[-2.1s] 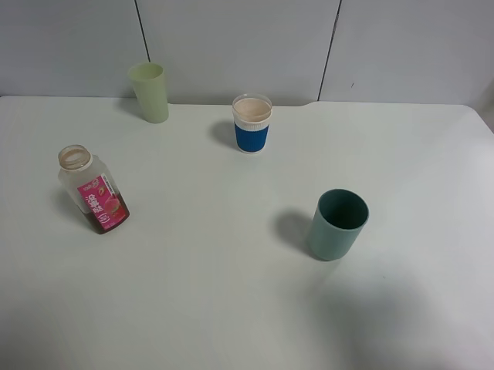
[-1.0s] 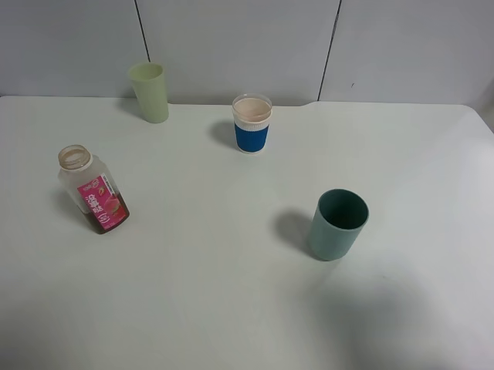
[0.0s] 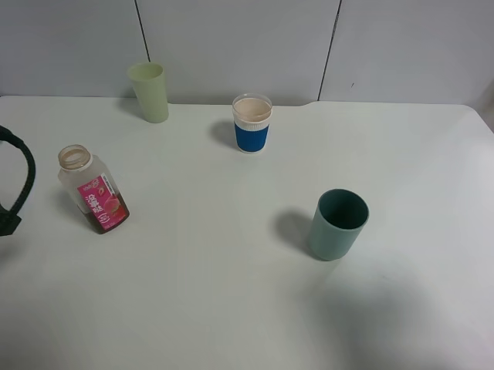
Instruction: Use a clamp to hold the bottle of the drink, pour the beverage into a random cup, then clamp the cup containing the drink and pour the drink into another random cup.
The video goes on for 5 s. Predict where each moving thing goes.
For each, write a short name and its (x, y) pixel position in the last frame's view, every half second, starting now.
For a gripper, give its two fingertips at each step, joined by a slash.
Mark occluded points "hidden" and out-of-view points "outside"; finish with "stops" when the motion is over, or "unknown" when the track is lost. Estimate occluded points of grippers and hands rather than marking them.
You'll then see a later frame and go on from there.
clear drink bottle with pink label: (93, 191) (93, 191) (93, 191) (93, 191) (93, 191) (93, 191) (98, 192) (98, 188) (80, 175) (70, 159) (83, 143)
left gripper: outside (62, 200)/(11, 168) (79, 207)/(25, 179) (94, 208)/(38, 185) (114, 209)/(59, 187) (131, 209)/(76, 186) (128, 206)/(84, 187) (117, 199)/(82, 186) (101, 187)/(64, 176) (93, 170)/(53, 160) (107, 152)/(66, 141)

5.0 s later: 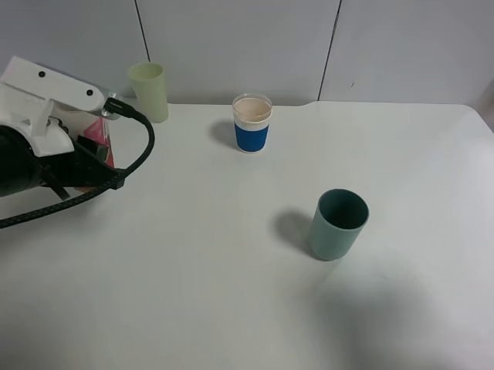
clear drink bottle with pink label: (83, 143) (132, 138) (181, 132) (232, 147) (276, 160) (300, 164) (305, 160) (308, 156) (310, 152) (306, 151) (306, 149)
left gripper: (107, 152)/(66, 141) (152, 153)/(115, 135) (197, 154)/(165, 129) (244, 173)/(218, 140) (281, 189)/(264, 148) (300, 191)/(288, 144) (305, 186)/(297, 138) (308, 181)/(306, 132) (309, 176)/(312, 127) (304, 176)/(312, 129) (303, 174)/(313, 129)

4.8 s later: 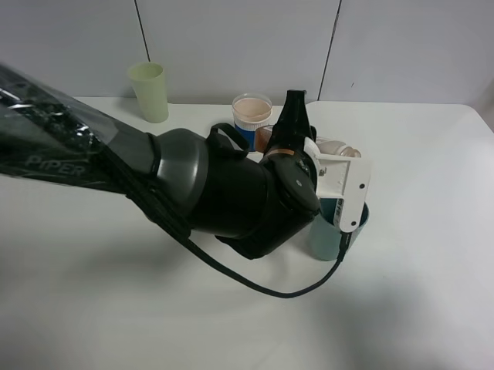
clear drink bottle with pink label: (306, 150) (306, 148) (306, 146) (306, 144) (306, 142) (305, 141) (305, 139) (305, 137) (305, 136) stops
left gripper: (303, 175)/(313, 129) (302, 173)/(314, 129) (300, 172)/(316, 129) (298, 170)/(318, 129) (297, 167)/(319, 129) (296, 166)/(320, 128) (295, 164)/(320, 127) (294, 161)/(320, 126) (294, 160)/(321, 125) stops

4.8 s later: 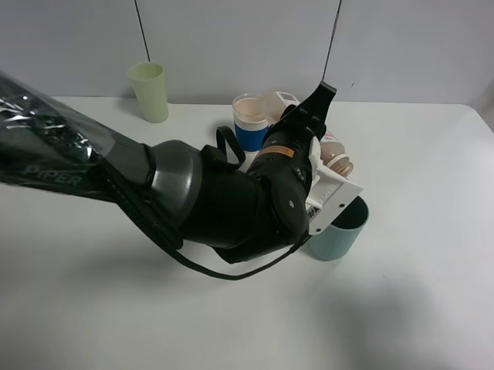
clear drink bottle with pink label: (306, 133) (306, 132) (306, 132) (313, 133) (319, 133) (325, 129) (326, 128) (329, 135) (333, 138) (297, 113) (232, 92)
left gripper: (293, 156)/(323, 123) (293, 155)/(324, 123) (293, 154)/(325, 123) (298, 154)/(332, 125) (304, 154)/(339, 125) (306, 148)/(343, 122) (306, 146)/(344, 122) (315, 158)/(344, 126) (324, 165)/(341, 122) (295, 136)/(286, 96) (242, 116)/(208, 89)

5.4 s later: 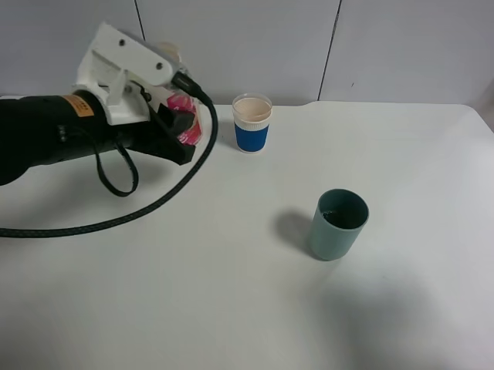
clear drink bottle with pink label: (174, 96) (104, 130) (92, 150) (115, 170) (123, 177) stops
left gripper: (193, 119)/(154, 103) (125, 146)/(87, 132) (113, 164)/(77, 151) (132, 182)/(100, 168) (140, 187)/(108, 173) (142, 187)/(108, 173) (155, 195)/(103, 170) (151, 193)/(97, 167) (123, 169)/(63, 147) (74, 139)/(12, 119) outside

